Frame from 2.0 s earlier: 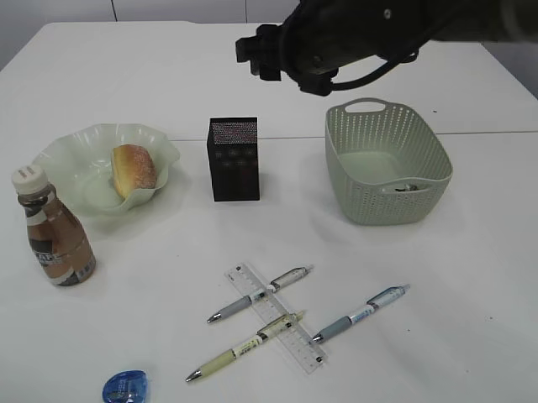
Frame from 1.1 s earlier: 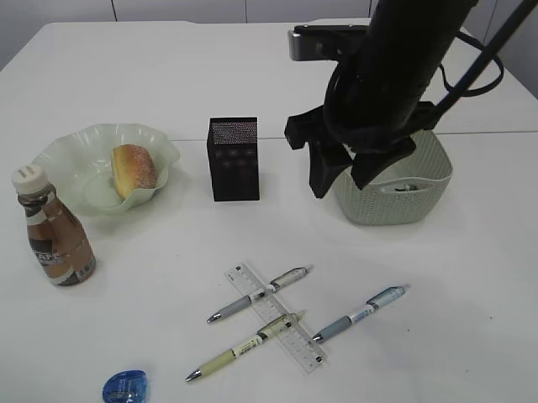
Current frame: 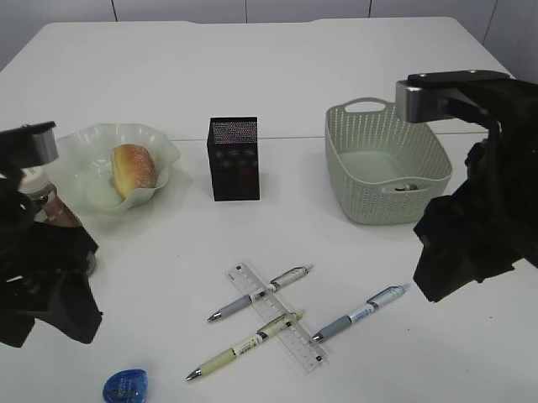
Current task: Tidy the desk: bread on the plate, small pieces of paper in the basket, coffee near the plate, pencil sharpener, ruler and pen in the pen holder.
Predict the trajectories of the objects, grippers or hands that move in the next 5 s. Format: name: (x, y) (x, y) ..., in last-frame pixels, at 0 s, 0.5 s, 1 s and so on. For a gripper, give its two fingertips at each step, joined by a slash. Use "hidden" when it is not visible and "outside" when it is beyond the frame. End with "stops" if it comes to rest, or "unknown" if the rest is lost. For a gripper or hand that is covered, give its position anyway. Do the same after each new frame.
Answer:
blue pencil sharpener: (125, 388) (125, 388) (125, 388) (125, 388) (125, 388) (125, 388) (125, 388) (125, 389) (123, 389) (149, 311) (180, 182)
robot's left gripper: (28, 336)/(85, 333) (73, 359)/(129, 348) (71, 382)/(124, 373) (77, 400)/(135, 393) outside outside outside/(149, 401) (107, 401)/(144, 401) outside (134, 328)/(165, 329) (179, 158)/(207, 162)
robot's right gripper: (431, 287)/(470, 271) (421, 288)/(460, 274) (416, 289)/(456, 276) (421, 283)/(461, 270) (427, 274)/(467, 261) (430, 273)/(470, 260) (434, 270)/(473, 256) (439, 268)/(478, 254) (440, 268)/(478, 253) (435, 268)/(474, 255) (425, 270)/(464, 258)

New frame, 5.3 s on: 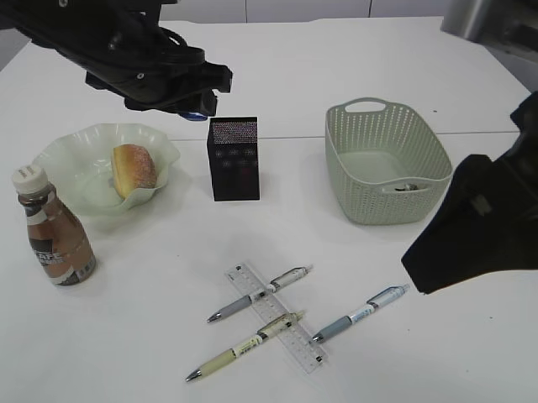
blue pencil sharpener: (192, 109) (225, 114) hidden hidden hidden hidden hidden hidden hidden hidden hidden
robot's left gripper: (189, 108)/(215, 109) (224, 110)/(247, 110) (236, 112)/(258, 113) (219, 114)/(240, 114) (223, 122)/(244, 123) (226, 118)/(247, 118) (226, 122)/(248, 122) (224, 122)/(250, 122) (219, 123)/(246, 124) (155, 109)/(188, 110) (106, 134)/(144, 138)
robot's right gripper: (422, 272)/(459, 259) (411, 273)/(445, 259) (411, 273)/(445, 259) (410, 272)/(444, 257) (407, 267)/(441, 252) (407, 267)/(441, 252) (407, 266)/(440, 252) (406, 267)/(440, 252) (406, 266)/(441, 253) (391, 242)/(427, 233) (364, 249)/(403, 244)

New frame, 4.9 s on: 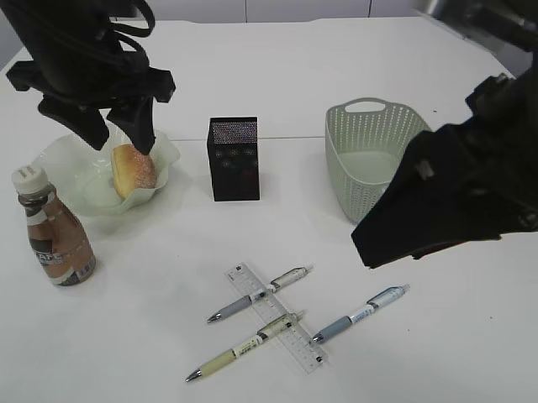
clear plastic ruler: (276, 317) (276, 317) (276, 317) (276, 317) (276, 317) (276, 317) (276, 317) (276, 317) (275, 316) (273, 309) (271, 302)
robot's left gripper: (109, 142)/(148, 146) (108, 104)/(143, 102) (9, 116)/(47, 111) outside outside stops
robot's right gripper: (369, 247)/(407, 241) (373, 236)/(413, 232) (332, 241)/(378, 232) (264, 268)/(309, 258) (254, 296)/(292, 283) (253, 316)/(286, 300) (251, 308)/(281, 290) (250, 306)/(280, 289) (253, 319)/(283, 302) (254, 322)/(283, 305) (260, 319)/(280, 306)

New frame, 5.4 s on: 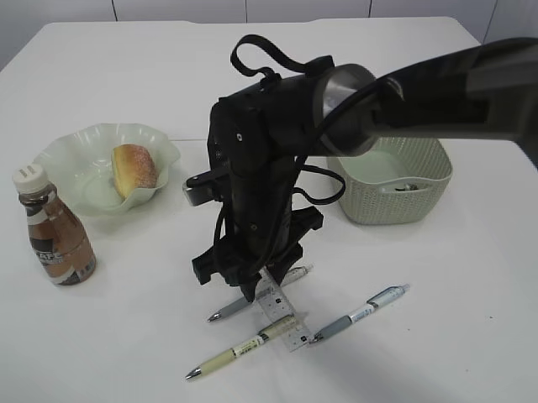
clear plastic ruler: (269, 296) (249, 221) (229, 147) (211, 83) (197, 60) (213, 46) (225, 75) (231, 85) (223, 126) (219, 140) (219, 140)
robot's right gripper: (250, 292)/(271, 280) (237, 240)/(260, 230) (215, 179)/(236, 165) (212, 64)/(233, 53) (185, 43)/(206, 35) (206, 48)/(226, 43) (218, 71)/(237, 67) (221, 80)/(241, 77) (216, 89)/(245, 84) (229, 63)/(263, 64) (250, 152)/(287, 152)

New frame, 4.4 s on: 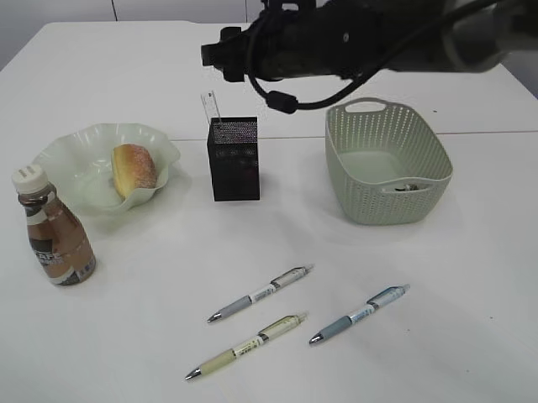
robot's left gripper: outside outside outside outside/(14, 229) (16, 207)/(51, 225) (98, 223)/(128, 242) (217, 203)/(241, 220) (241, 262)/(260, 281) (254, 269)/(273, 288) (259, 285)/(277, 304) (255, 289)/(271, 308)
robot's right gripper: (224, 60)/(257, 58) (239, 120)/(276, 123) (278, 199)/(316, 194) (308, 180)/(348, 175) (404, 134)/(448, 133) outside outside stops

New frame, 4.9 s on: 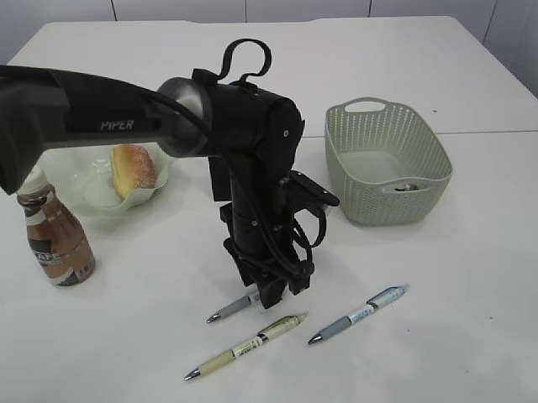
grey pen: (261, 293) (261, 293) (261, 293) (261, 293) (261, 293) (261, 289) (264, 257) (268, 225) (268, 208) (277, 166) (238, 68)
robot's left gripper: (256, 288)/(272, 306) (254, 292)/(270, 310) (254, 292)/(270, 311) (256, 291)/(271, 309) (256, 294)/(271, 312) (258, 297)/(267, 307) (260, 300)/(263, 304) (268, 251)/(272, 254) (271, 209)/(275, 211) (276, 191)/(280, 194) (245, 66)/(250, 67)

